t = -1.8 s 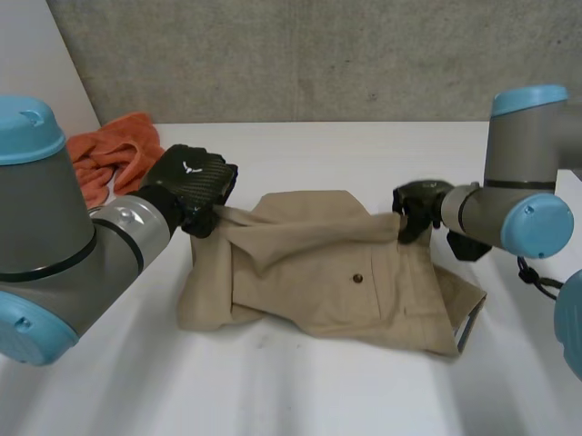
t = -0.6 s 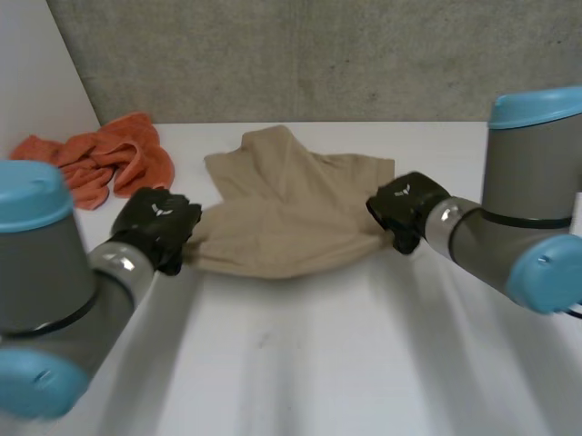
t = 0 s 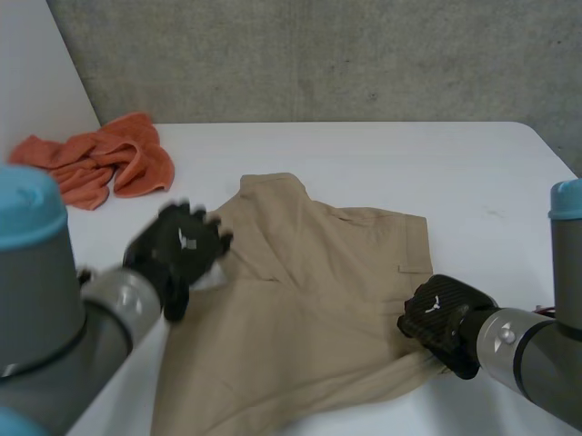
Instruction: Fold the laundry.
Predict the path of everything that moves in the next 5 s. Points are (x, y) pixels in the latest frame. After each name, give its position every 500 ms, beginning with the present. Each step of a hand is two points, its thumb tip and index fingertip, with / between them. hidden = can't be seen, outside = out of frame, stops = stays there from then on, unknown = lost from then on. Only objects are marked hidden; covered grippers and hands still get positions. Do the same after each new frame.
khaki shorts: (286, 309) (286, 309) (286, 309) (286, 308) (286, 308) (286, 307) (286, 307) (286, 307) (288, 305) (290, 300) (291, 298)
left robot hand: (176, 316)/(228, 243) (183, 278)/(217, 230) (188, 249)/(208, 222) (185, 258)/(206, 227) (182, 267)/(204, 232) (179, 274)/(201, 237) (176, 270)/(195, 241) (174, 267)/(190, 245) (165, 264)/(182, 225) (173, 367)/(196, 303) (177, 428)/(205, 356)
right robot hand: (436, 359)/(409, 333) (438, 360)/(407, 332) (438, 362)/(404, 332) (438, 364)/(404, 334) (437, 366)/(403, 336) (436, 368)/(402, 338) (436, 368)/(402, 338) (436, 369)/(402, 338) (433, 358)/(402, 327) (427, 329)/(402, 300) (426, 320)/(405, 290)

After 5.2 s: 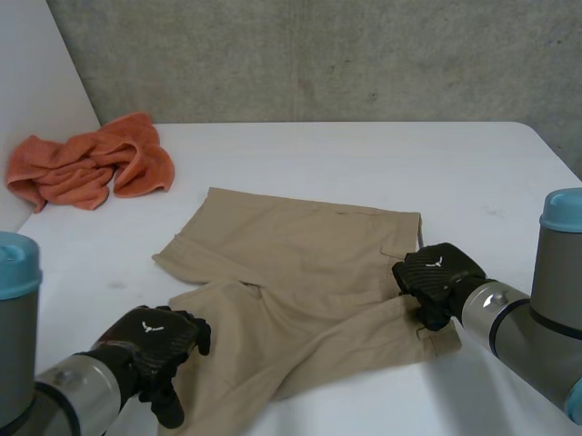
khaki shorts: (291, 298) (294, 291) (300, 272) (308, 244) (311, 233) (345, 239) (344, 237) (323, 251) stops
left robot hand: (174, 422)/(204, 351) (180, 369)/(201, 326) (193, 290)/(212, 244) (212, 196)/(231, 123) (224, 225)/(242, 145) (224, 262)/(243, 181) (220, 245)/(239, 160) (243, 203)/(262, 116) (305, 240)/(330, 165) (283, 265)/(307, 196) (286, 227)/(328, 134)
right robot hand: (427, 323)/(406, 292) (425, 315)/(404, 284) (423, 273)/(403, 230) (419, 208)/(402, 145) (414, 243)/(398, 187) (470, 251)/(454, 214) (367, 263)/(342, 223) (316, 243)/(273, 167) (373, 238)/(354, 172) (376, 263)/(358, 200) (385, 259)/(380, 187)

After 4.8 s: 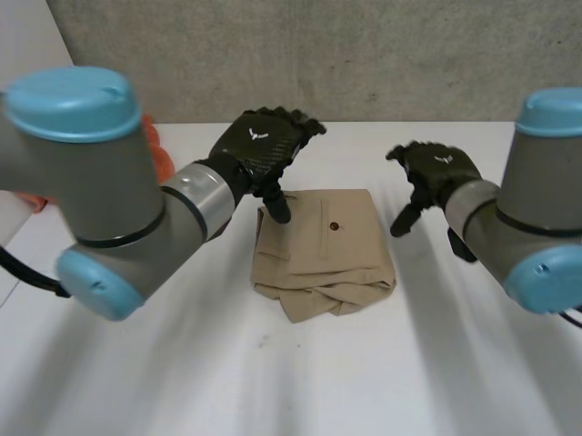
khaki shorts: (323, 253) (323, 253) (399, 219) (476, 186) (528, 171) (535, 176) hidden hidden (535, 176) stops
left robot hand: (284, 219)/(324, 131) (290, 239)/(336, 139) (289, 244)/(334, 147) (288, 250)/(333, 154) (288, 258)/(332, 163) (265, 221)/(303, 120) (152, 187)/(174, 106) (85, 191)/(96, 133) (80, 194)/(91, 150) (82, 179)/(96, 134) (86, 188)/(102, 136)
right robot hand: (396, 233)/(388, 157) (370, 300)/(366, 233) (443, 249)/(443, 198) (516, 198)/(520, 164) (560, 167)/(566, 144) outside (335, 270)/(297, 193) (354, 301)/(315, 223) (377, 330)/(336, 251) (385, 328)/(345, 250) (387, 327)/(347, 248)

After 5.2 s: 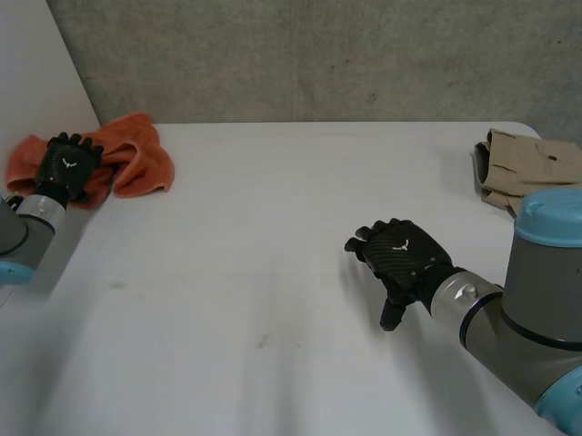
orange towel: (96, 163) (96, 163) (193, 206) (276, 272) (302, 302) (297, 297) (291, 300) (273, 313) (272, 302) (286, 252) (346, 243)
left robot hand: (85, 199)/(101, 150) (87, 207)/(100, 184) (241, 230)/(257, 203) (286, 230)/(310, 162) (242, 229)/(266, 156) (187, 237)/(205, 202) (144, 243)/(166, 209) (145, 274)/(193, 195) (224, 237)/(265, 180) (223, 148)/(244, 96) (248, 223)/(277, 144)
right robot hand: (387, 326)/(347, 247) (388, 324)/(349, 245) (410, 301)/(376, 223) (429, 284)/(397, 206) (417, 287)/(390, 224) (387, 300)/(367, 260) (402, 264)/(383, 229) (374, 324)/(341, 255) (341, 319)/(317, 253) (365, 183)/(348, 159) (388, 199)/(366, 176)

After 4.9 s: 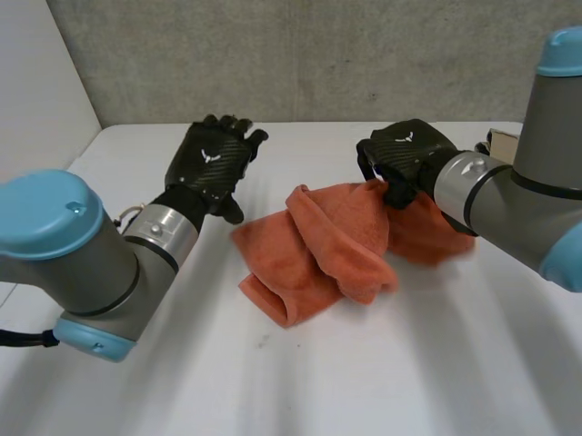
orange towel: (344, 243) (356, 243) (338, 230) (326, 244) (322, 278) (321, 280) (319, 282) (313, 236) (305, 157) (279, 64) (297, 174)
left robot hand: (238, 219)/(266, 137) (288, 242)/(321, 173) (266, 220)/(287, 173) (250, 235)/(265, 179) (241, 287)/(257, 209) (230, 311)/(241, 258) (219, 335)/(225, 307) (196, 261)/(201, 244) (164, 122)/(170, 106) (142, 43)/(149, 27) (180, 213)/(190, 191)
right robot hand: (391, 200)/(369, 178) (378, 196)/(352, 170) (396, 170)/(371, 148) (399, 181)/(372, 143) (390, 229)/(364, 168) (397, 251)/(377, 203) (404, 274)/(391, 238) (420, 215)/(411, 187) (444, 102)/(435, 79) (448, 50)/(440, 26) (423, 221)/(395, 168)

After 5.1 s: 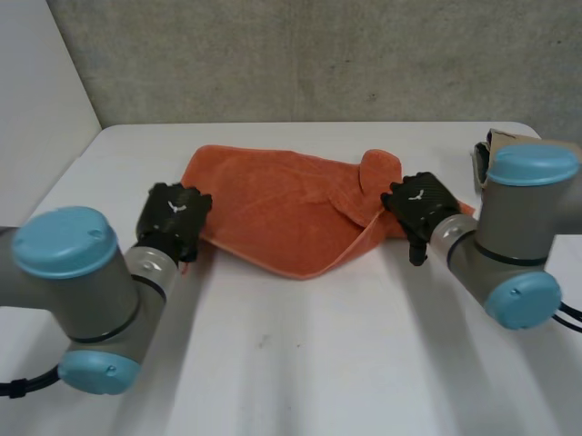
orange towel: (305, 207) (314, 211) (314, 211) (309, 204) (309, 266) (277, 23) (296, 195) (307, 227) (304, 225) stops
left robot hand: (190, 255)/(201, 232) (176, 240)/(185, 218) (168, 236)/(176, 215) (108, 170)/(116, 150) (144, 205)/(154, 188) outside (157, 222)/(167, 201) (142, 279)/(152, 253) (126, 289)/(136, 246) (118, 274)/(119, 242) (98, 268)/(102, 251)
right robot hand: (417, 262)/(385, 202) (476, 250)/(457, 190) (449, 239)/(443, 203) (527, 176)/(512, 159) (483, 212)/(465, 193) outside (441, 220)/(426, 196) (488, 264)/(474, 243) (489, 263)/(477, 242) (488, 271)/(476, 250) (494, 272)/(481, 253)

